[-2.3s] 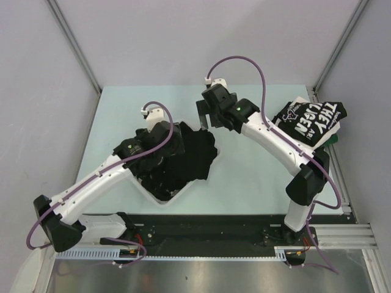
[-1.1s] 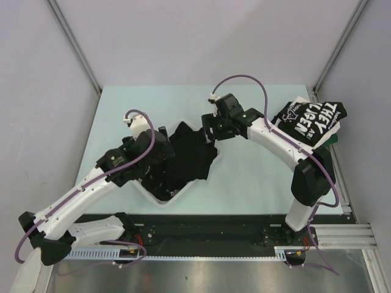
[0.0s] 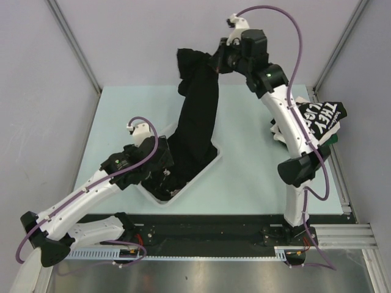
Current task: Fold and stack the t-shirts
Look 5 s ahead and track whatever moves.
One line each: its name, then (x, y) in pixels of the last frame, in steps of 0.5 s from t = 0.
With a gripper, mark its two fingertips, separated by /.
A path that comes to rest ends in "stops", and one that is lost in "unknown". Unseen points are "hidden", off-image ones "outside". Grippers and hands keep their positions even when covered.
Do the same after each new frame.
black t-shirt: (195, 113) (241, 104) (252, 99) (251, 109) (249, 120) stops
white plastic basket: (173, 162) (173, 162) (173, 162) (173, 162) (173, 162) (173, 162) (171, 161) (168, 157) (163, 151) (145, 146) (127, 147)
black garment with small white print: (177, 162) (177, 162) (177, 162) (177, 162) (177, 162) (177, 162) (176, 161) (173, 156) (167, 151) (149, 146) (131, 146)
robot's left gripper: (145, 161)/(168, 155) (148, 161)/(170, 156) (148, 161)/(171, 156) (155, 161)/(177, 157) (189, 169)/(195, 171) (204, 177)/(204, 177) (197, 181)/(197, 181) (205, 165)/(205, 165) (209, 141)/(209, 141) (184, 136)/(184, 136) (161, 147)/(161, 147)
robot's right gripper: (209, 61)/(209, 61) (257, 48)/(257, 48) (276, 43)/(276, 43) (258, 61)/(269, 61) (263, 63)/(276, 64) (264, 67)/(277, 69) (266, 70)/(280, 71) (266, 73)/(280, 75) (264, 77)/(279, 79) (263, 79)/(278, 80) (261, 80)/(276, 81)

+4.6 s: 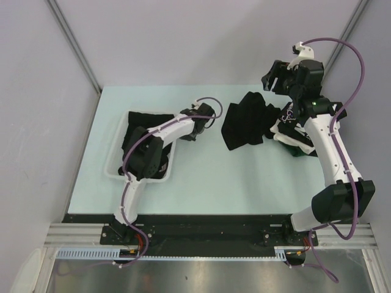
white plastic basket: (143, 146) (125, 147) (119, 147) (119, 147) (119, 147) (112, 157) (102, 172) (95, 179) (91, 182) stops
black garment with small white print: (147, 145) (129, 146) (123, 146) (123, 146) (123, 146) (118, 156) (109, 171) (103, 177) (99, 180) stops
robot's left gripper: (181, 137)/(181, 137) (158, 147)/(158, 147) (166, 108)/(166, 108) (159, 112)/(159, 112) (146, 106)/(146, 106) (143, 120)/(143, 120) (136, 133)/(136, 133) (120, 137)/(120, 137) (124, 128)/(125, 128) (143, 127)/(147, 127) (130, 146)/(137, 145)
robot's right gripper: (263, 79)/(278, 80) (261, 80)/(276, 82) (261, 81)/(276, 83) (255, 93)/(270, 94) (254, 98)/(269, 98) (251, 100)/(266, 100) (248, 101)/(263, 101) (249, 100)/(264, 100) (247, 100)/(263, 100) stops

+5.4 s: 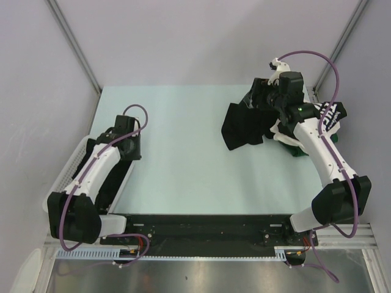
white plastic basket: (90, 182) (90, 182) (87, 180) (84, 181) stops
black garment with small white print: (98, 181) (98, 181) (95, 179) (91, 179) stops
robot's left gripper: (132, 158)/(137, 158) (134, 160)/(136, 160) (129, 151)/(131, 151) (119, 150)/(121, 150) (121, 134)/(128, 133) (142, 131)/(149, 130) (148, 127)/(156, 127) (146, 125)/(155, 124) (145, 126)/(154, 126) (145, 129)/(154, 128) (146, 130)/(155, 130)
robot's right gripper: (245, 99)/(260, 99) (245, 99)/(260, 99) (246, 99)/(261, 99) (247, 98)/(262, 99) (246, 104)/(263, 105) (238, 123)/(252, 124) (225, 142)/(238, 142) (224, 147)/(236, 147) (226, 146)/(235, 145) (230, 147)/(235, 146) (207, 146)/(207, 146)

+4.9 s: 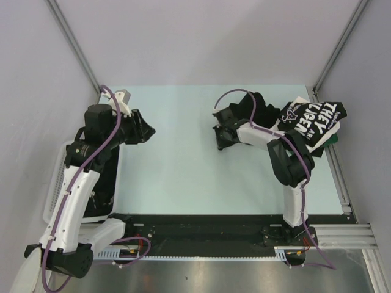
black t-shirt: (247, 120) (224, 126) (217, 126) (217, 126) (207, 125) (216, 125) stops
robot's left gripper: (145, 130)/(155, 130) (145, 129)/(155, 128) (144, 129)/(155, 128) (146, 129)/(156, 129) (146, 133)/(157, 132) (159, 147)/(166, 146) (173, 158)/(183, 157) (177, 156)/(186, 155) (177, 161)/(186, 161) (178, 160)/(186, 160) (180, 158)/(180, 158)
robot's right gripper: (220, 147)/(220, 147) (167, 136)/(167, 136) (153, 123)/(153, 123) (154, 116)/(154, 116) (180, 82)/(180, 82) (192, 90)/(196, 88) (230, 87)/(237, 85) (239, 97)/(245, 95) (241, 98)/(248, 97) (241, 100)/(248, 99) (240, 102)/(247, 101)

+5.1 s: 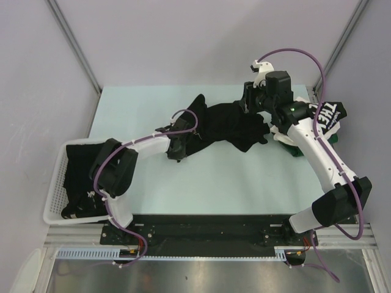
black t-shirt: (217, 125) (221, 124) (199, 128) (180, 133) (180, 136) (180, 136) (180, 136) (182, 134) stops
robot's left gripper: (179, 158)/(179, 158) (161, 106)/(161, 106) (150, 92)/(150, 92) (139, 93)/(139, 93) (141, 96)/(141, 96) (142, 97)/(142, 97) (140, 101)/(140, 101) (138, 113)/(138, 113) (133, 117)/(133, 117) (137, 117)/(137, 117) (138, 117)/(138, 117)
robot's right gripper: (240, 103)/(247, 101) (238, 104)/(245, 103) (233, 110)/(240, 109) (221, 146)/(226, 145) (217, 157)/(223, 155) (216, 156)/(224, 154) (220, 155)/(220, 155) (221, 98)/(221, 98) (222, 94)/(227, 94) (228, 116)/(233, 116) (223, 135)/(228, 135)

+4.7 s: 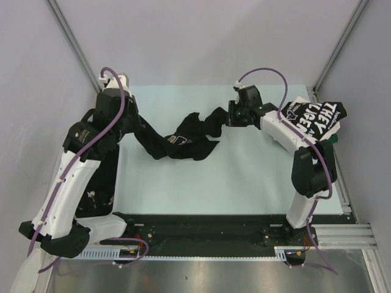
black t-shirt: (184, 136) (184, 136) (184, 136) (184, 136) (184, 136) (183, 129) (173, 121) (178, 131) (188, 113) (195, 101) (202, 124)
robot's left gripper: (139, 117)/(139, 117) (137, 118)/(137, 118) (135, 119)/(135, 119) (136, 120)/(136, 120) (136, 119)/(136, 119) (131, 115)/(131, 115) (85, 97)/(85, 97) (121, 101)/(121, 101) (123, 78)/(123, 78) (75, 77)/(75, 77) (106, 93)/(106, 93)
robot's right gripper: (227, 124)/(232, 124) (221, 138)/(226, 138) (218, 140)/(223, 141) (215, 140)/(220, 141) (215, 142)/(216, 142) (225, 129)/(225, 129) (265, 55)/(265, 55) (260, 65)/(260, 65) (263, 39)/(263, 39) (301, 32)/(301, 32) (290, 46)/(290, 46)

